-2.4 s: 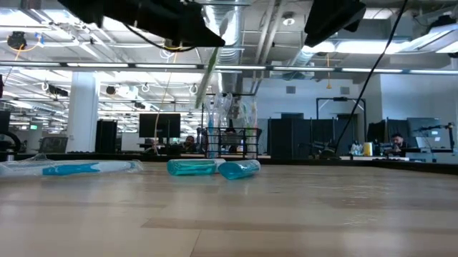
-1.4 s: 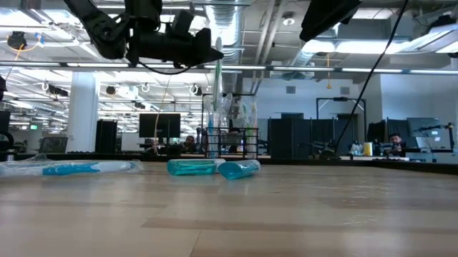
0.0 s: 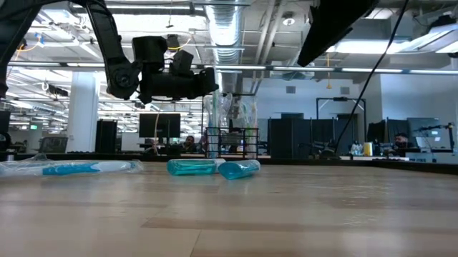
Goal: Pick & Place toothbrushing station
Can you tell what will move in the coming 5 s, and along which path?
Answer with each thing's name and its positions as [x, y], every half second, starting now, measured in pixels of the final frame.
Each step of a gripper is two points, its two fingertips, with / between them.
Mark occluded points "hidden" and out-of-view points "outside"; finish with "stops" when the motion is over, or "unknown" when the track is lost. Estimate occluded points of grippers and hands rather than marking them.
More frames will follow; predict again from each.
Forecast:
green wrapped toothbrush: [215, 106] [215, 109] [214, 112] [212, 117] [211, 123] stops
robot's left gripper: [217, 86]/[217, 86] [216, 89]/[216, 88] [215, 95]/[215, 95] [211, 103]/[211, 103] [210, 111]/[211, 111] [208, 111]/[212, 110] [208, 112]/[212, 111] [198, 100]/[202, 98] [187, 111]/[188, 109] [135, 123]/[136, 117] [61, 124]/[61, 124]
robot's right gripper: [302, 60]/[300, 64] [296, 66]/[295, 70] [294, 66]/[294, 70] [294, 67]/[293, 70] [293, 67]/[292, 70] [292, 68]/[292, 71] [292, 68]/[291, 71] [286, 66]/[286, 70] stops

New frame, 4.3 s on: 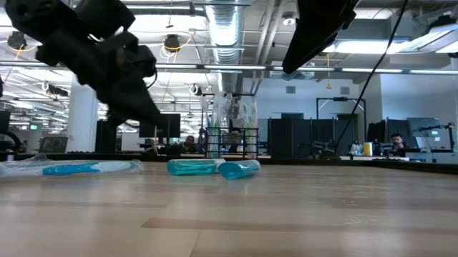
blue wrapped toothbrush: [68, 168] [68, 168] [68, 168] [68, 168] [68, 168] [68, 168] [66, 169] [74, 161] [88, 118] [102, 76] [110, 73]
robot's left gripper: [160, 123]/[161, 119] [89, 124]/[89, 123] [26, 129]/[26, 129] outside [4, 163]/[10, 157] [10, 163]/[16, 157] [13, 173]/[18, 168] [0, 168]/[1, 167] [55, 94]/[55, 94] [89, 53]/[89, 53] [97, 46]/[97, 46]
robot's right gripper: [286, 68]/[286, 71] [288, 65]/[288, 69] [289, 64]/[289, 68] [289, 64]/[289, 68] [289, 64]/[289, 68] [289, 64]/[289, 68] [289, 64]/[289, 68] [288, 63]/[287, 67] [260, 27]/[257, 32] [217, 37]/[213, 39] [158, 40]/[160, 42]

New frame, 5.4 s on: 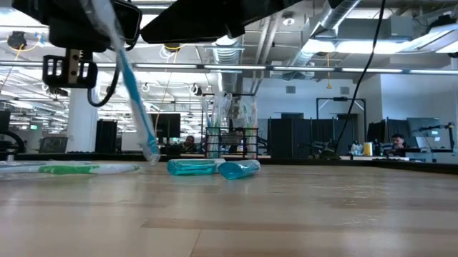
blue wrapped toothbrush: [126, 71] [149, 64] [151, 64] [150, 73] [154, 73] [170, 69] [200, 68] [229, 79] [240, 88] [248, 94] [250, 101]
robot's left gripper: [115, 42]/[115, 42] [135, 33]/[135, 33] [146, 33]/[146, 33] [149, 36]/[149, 36] [153, 40]/[153, 37] [161, 46]/[161, 37] [165, 46]/[165, 39] [169, 48]/[168, 43] [172, 48]/[172, 44] stops
robot's right gripper: [147, 35]/[149, 38] [147, 38]/[149, 40] [145, 36]/[148, 38] [149, 41]/[150, 42] [153, 42]/[153, 42] [168, 38]/[168, 38] [197, 44]/[197, 44] [227, 56]/[227, 56] [240, 70]/[240, 70] [250, 75]/[250, 75] [248, 92]/[248, 92]

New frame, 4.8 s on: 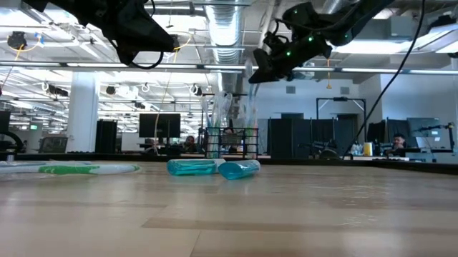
blue wrapped toothbrush: [250, 97] [250, 106] [249, 119] [248, 123] stops
robot's left gripper: [173, 49]/[173, 44] [173, 48]/[173, 44] [173, 47]/[173, 43] [174, 46]/[174, 42] [174, 46]/[174, 42] [174, 46]/[174, 42] [174, 46]/[174, 42] [174, 46]/[174, 42] [160, 50]/[160, 44] [113, 71]/[114, 63] [38, 122]/[42, 115]
robot's right gripper: [250, 82]/[250, 82] [250, 91]/[250, 91] [247, 105]/[247, 105] [247, 113]/[247, 113] [247, 115]/[249, 115] [247, 116]/[249, 117] [248, 108]/[254, 110] [250, 90]/[256, 92] [250, 84]/[254, 86] stops

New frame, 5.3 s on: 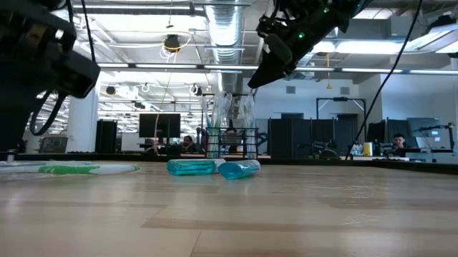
green wrapped toothbrush: [66, 169] [66, 169] [66, 169] [61, 170] [67, 160] [93, 116] [160, 66] [193, 49] [199, 44] stops
robot's left gripper: [11, 147]/[14, 143] [0, 150]/[2, 148] outside/[5, 153] outside outside [64, 112]/[64, 111] [150, 71]/[150, 70] [177, 54]/[178, 53] [180, 45]/[181, 44] stops
robot's right gripper: [249, 86]/[251, 87] [249, 86]/[251, 87] [249, 86]/[251, 87] [249, 86]/[251, 87] [249, 85]/[250, 85] [243, 61]/[240, 61] [244, 49]/[240, 46] [237, 34]/[234, 30] [221, 55]/[218, 47] [197, 49]/[196, 39] [185, 47]/[186, 36]

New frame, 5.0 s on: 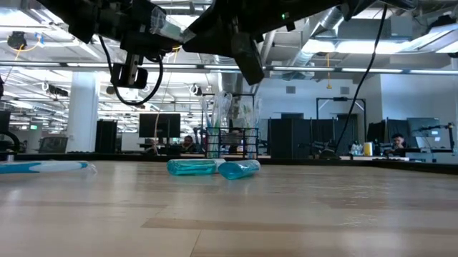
green wrapped toothbrush: [199, 43] [194, 46] [198, 52] [213, 62] [229, 72] [237, 82] [241, 89] [243, 95] [247, 97] [250, 99] [247, 107]
robot's left gripper: [181, 42]/[181, 41] [180, 44]/[181, 42] [185, 40]/[186, 29] [186, 21]/[185, 11] [188, 25]/[188, 17] [190, 28]/[189, 21] [192, 32]/[191, 26] [191, 30]/[191, 24] [189, 21]/[188, 14] stops
robot's right gripper: [185, 47]/[186, 36] [186, 45]/[186, 45] [187, 41]/[187, 41] [194, 39]/[194, 39] [220, 51]/[220, 51] [228, 60]/[228, 60] [238, 68]/[238, 68] [240, 76]/[240, 76] [241, 83]/[241, 83] [245, 83]/[245, 83] [243, 93]/[243, 93]

